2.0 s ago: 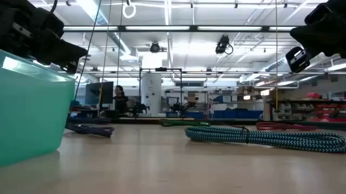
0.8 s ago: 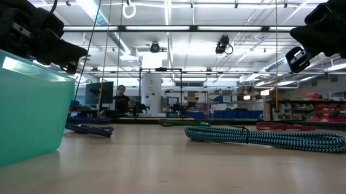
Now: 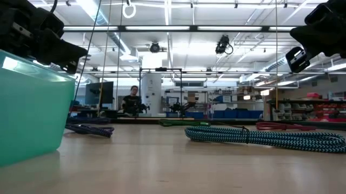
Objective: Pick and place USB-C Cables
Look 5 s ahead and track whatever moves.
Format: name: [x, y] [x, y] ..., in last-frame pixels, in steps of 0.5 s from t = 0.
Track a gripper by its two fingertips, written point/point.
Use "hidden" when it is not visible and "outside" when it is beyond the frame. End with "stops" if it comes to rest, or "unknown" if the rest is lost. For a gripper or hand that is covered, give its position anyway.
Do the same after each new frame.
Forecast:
robot's left gripper: [86, 54]/[85, 53] [86, 54]/[85, 53] [86, 54]/[85, 53] [86, 53]/[85, 53] [88, 35]/[87, 34] [88, 25]/[87, 24] [95, 40]/[92, 36] [95, 43]/[91, 37] stops
robot's right gripper: [291, 32]/[290, 33] [291, 32]/[290, 33] [291, 32]/[290, 33] [291, 32]/[290, 33] [292, 34]/[290, 35] [292, 34]/[291, 35] outside outside/[267, 0] [265, 68]/[263, 69] [281, 113]/[276, 111] [279, 128]/[274, 125]

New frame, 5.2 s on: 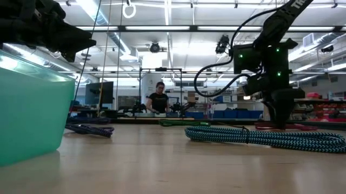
red coiled cable: [285, 126] [284, 126] [271, 115] [214, 70] [170, 46] [135, 27] [131, 15] [127, 5] [127, 2] [115, 11] [99, 30]
robot's right gripper: [279, 129]/[275, 126] [271, 127]/[270, 125] [263, 124]/[263, 124] [202, 48]/[201, 48] outside [117, 9]/[116, 10] outside outside outside outside [73, 11]/[73, 11]

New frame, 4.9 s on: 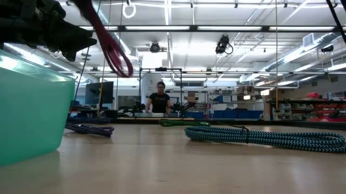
red coiled cable: [97, 26] [108, 44] [141, 78] [149, 83] [150, 79] [151, 75] [132, 56] [100, 24] [79, 5] [73, 3] [67, 1]
robot's left gripper: [96, 42]/[92, 35] [96, 42]/[92, 35] [96, 42]/[92, 35] [96, 42]/[92, 35] [96, 42]/[92, 35] [96, 42]/[92, 35] [96, 41]/[92, 35] [96, 41]/[92, 35] [97, 35]/[92, 27] outside outside
robot's right gripper: outside [97, 39]/[96, 39] [130, 76]/[129, 75] [137, 83]/[137, 82] [139, 76]/[139, 76] [140, 73]/[140, 73] [134, 68]/[134, 68] outside outside outside outside

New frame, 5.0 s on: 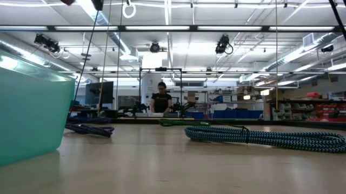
red coiled cable: [67, 1] [2, 19] hidden hidden hidden hidden hidden hidden hidden hidden hidden
robot's left gripper: outside outside outside outside outside outside [127, 3]/outside outside outside outside outside
robot's right gripper: outside outside outside outside outside outside [201, 42]/[198, 44] [236, 109]/[231, 105] [231, 104]/[225, 103] [241, 115]/[238, 115] [250, 121]/[248, 121]

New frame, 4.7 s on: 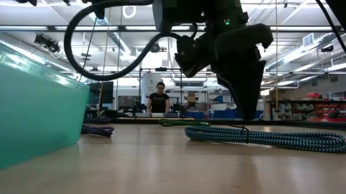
teal and black braided cable: [265, 138] [265, 138] [245, 133] [198, 99] [107, 6] [48, 26] hidden hidden hidden hidden hidden
robot's left gripper: outside outside outside outside outside outside outside outside [120, 23]/[118, 13] [108, 77]/[108, 68] [84, 92]/[77, 88]
robot's right gripper: [250, 120]/[247, 120] [243, 122]/[243, 123] [247, 155]/[245, 153] [194, 104]/[193, 103] outside outside outside [42, 50]/[31, 33] [139, 24]/[136, 27] [258, 76]/[250, 78] [313, 120]/[300, 118]

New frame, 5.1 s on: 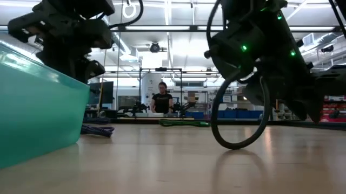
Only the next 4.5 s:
purple braided cable: [88, 130] [88, 130] [103, 119] [118, 109] hidden hidden hidden hidden [24, 31] hidden
robot's left gripper: [83, 96]/[75, 93] [92, 119]/[80, 119] [94, 128]/[82, 129] [97, 122]/[95, 122] [135, 68]/[134, 68] outside outside outside [0, 52]/outside outside
robot's right gripper: [319, 122]/[306, 120] [320, 124]/[307, 121] [318, 126]/[304, 123] [316, 128]/[303, 125] [314, 130]/[301, 127] [303, 136]/[291, 132] [299, 137]/[285, 135] [299, 137]/[285, 135] [292, 139]/[281, 135] [294, 139]/[283, 135]

